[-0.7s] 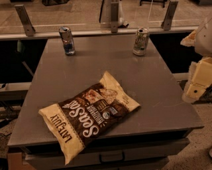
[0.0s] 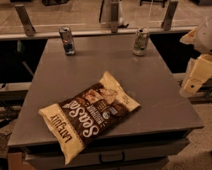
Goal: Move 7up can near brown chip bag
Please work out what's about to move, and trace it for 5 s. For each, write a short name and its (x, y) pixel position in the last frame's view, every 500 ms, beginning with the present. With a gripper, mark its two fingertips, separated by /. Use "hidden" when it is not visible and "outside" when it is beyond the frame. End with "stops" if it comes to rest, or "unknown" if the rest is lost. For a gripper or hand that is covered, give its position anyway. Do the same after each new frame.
robot gripper with yellow fingers: (184, 94)/(181, 41) (175, 83)/(177, 35) (166, 71)/(172, 30) (158, 63)/(169, 28) (154, 60)/(169, 30) (148, 58)/(165, 33) (140, 55)/(157, 34) (135, 51)/(150, 34) (132, 46)/(141, 36) (134, 43)/(137, 35) (135, 41)/(139, 33)

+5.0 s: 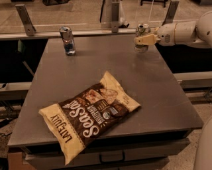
7up can: (142, 38) (141, 42) (138, 51) (135, 60) (130, 67) (127, 71) (126, 74) (127, 77) (129, 77) stops
robot gripper with yellow fingers: (135, 41)/(139, 33) (134, 45)/(138, 36) (131, 53)/(135, 44) (128, 64)/(132, 54) (123, 72)/(127, 61) (121, 77)/(124, 64) (121, 83)/(125, 66) (126, 87)/(127, 64) (140, 91)/(132, 57) (150, 73)/(147, 36) (160, 51)/(166, 5)

